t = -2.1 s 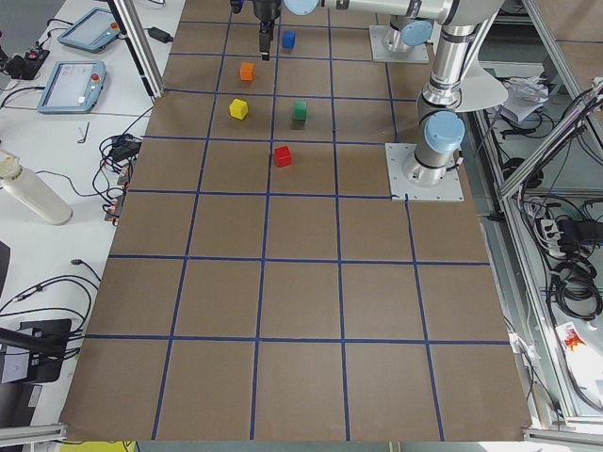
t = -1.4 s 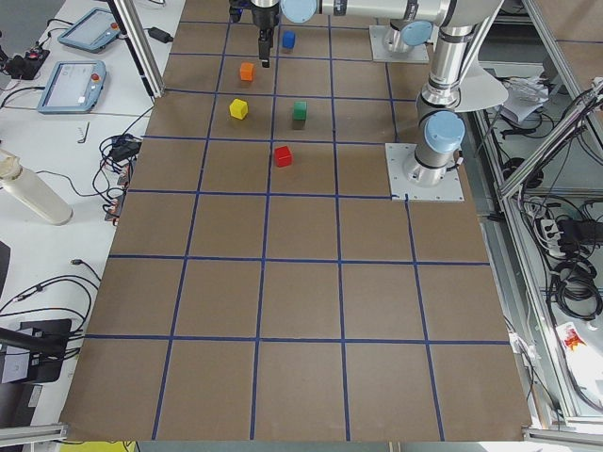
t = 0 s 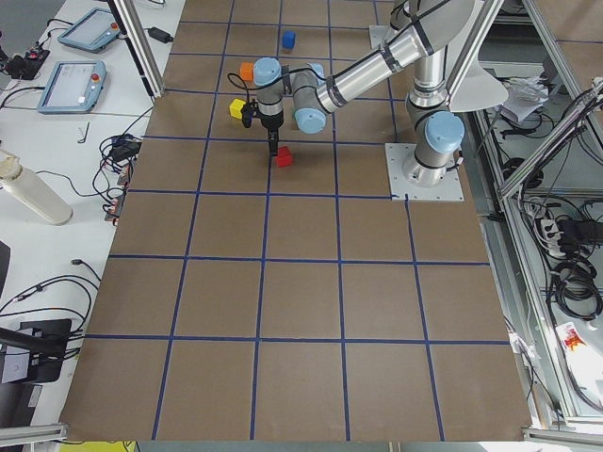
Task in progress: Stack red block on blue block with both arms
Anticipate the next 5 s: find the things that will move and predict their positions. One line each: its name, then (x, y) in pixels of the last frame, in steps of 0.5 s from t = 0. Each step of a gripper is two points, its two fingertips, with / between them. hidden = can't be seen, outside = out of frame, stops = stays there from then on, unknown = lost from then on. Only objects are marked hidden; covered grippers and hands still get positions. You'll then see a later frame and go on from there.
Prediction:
red block: (283, 156) (283, 156) (282, 156) (271, 127) (262, 96) (278, 86) (290, 79) (291, 85) stops
robot's left gripper: (277, 158)/(277, 141) (283, 165)/(282, 148) (289, 164)/(288, 153) (269, 140)/(269, 129) (269, 95)/(271, 85) (288, 81)/(289, 71) (293, 86)/(294, 78) (293, 90)/(295, 81) (290, 85)/(293, 71) (277, 84)/(280, 68) (279, 81)/(281, 63)
robot's right gripper: outside outside outside outside outside outside outside outside outside (294, 13)/(296, 0) (296, 48)/(297, 35)

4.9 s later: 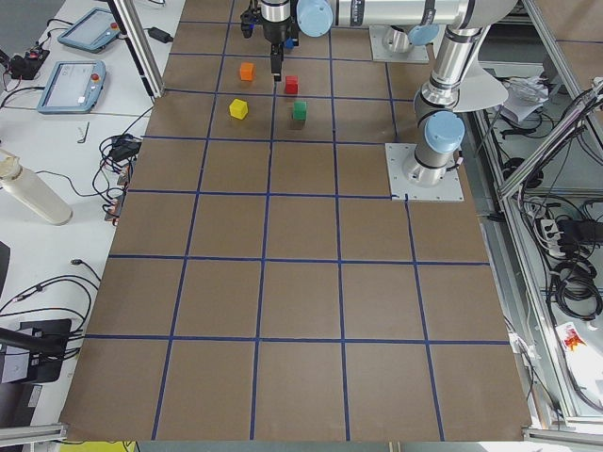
robot's left gripper: (277, 82)/(279, 64) (288, 76)/(289, 56) (290, 74)/(290, 55) (290, 76)/(290, 56) stops
robot's right gripper: (296, 44)/(298, 30) (294, 70)/(297, 56) (291, 78)/(294, 65) (290, 85)/(293, 71) (292, 89)/(294, 75) (294, 90)/(296, 80) (290, 81)/(291, 73) (285, 44)/(286, 37) (288, 26)/(288, 18) stops

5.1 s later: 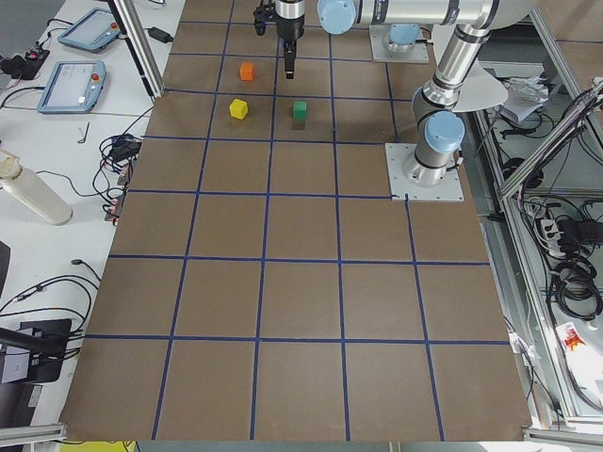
robot's right gripper: (290, 30)/(291, 23) (290, 31)/(291, 24) (289, 31)/(291, 24) (289, 31)/(292, 24) (289, 32)/(292, 25) (286, 32)/(290, 26) (286, 32)/(289, 26) (287, 33)/(290, 26) (287, 33)/(290, 27) (288, 34)/(292, 25) (286, 21)/(291, 9)

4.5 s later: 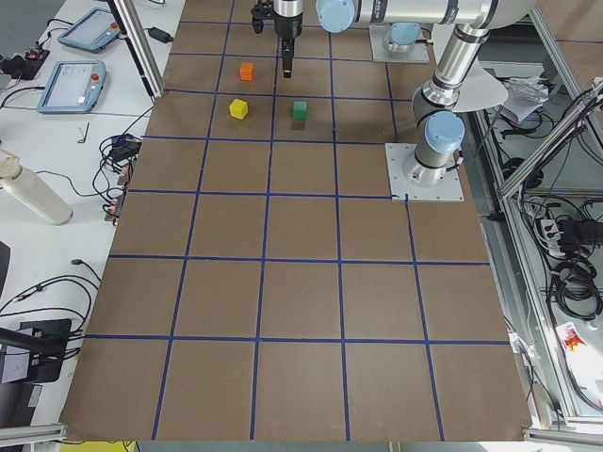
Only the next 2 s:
robot's left gripper: (288, 78)/(288, 59) (287, 78)/(288, 59) (282, 74)/(283, 54) (280, 64)/(282, 45) (280, 62)/(282, 44)
robot's right gripper: (287, 34)/(292, 24) (286, 18)/(291, 7) outside outside outside

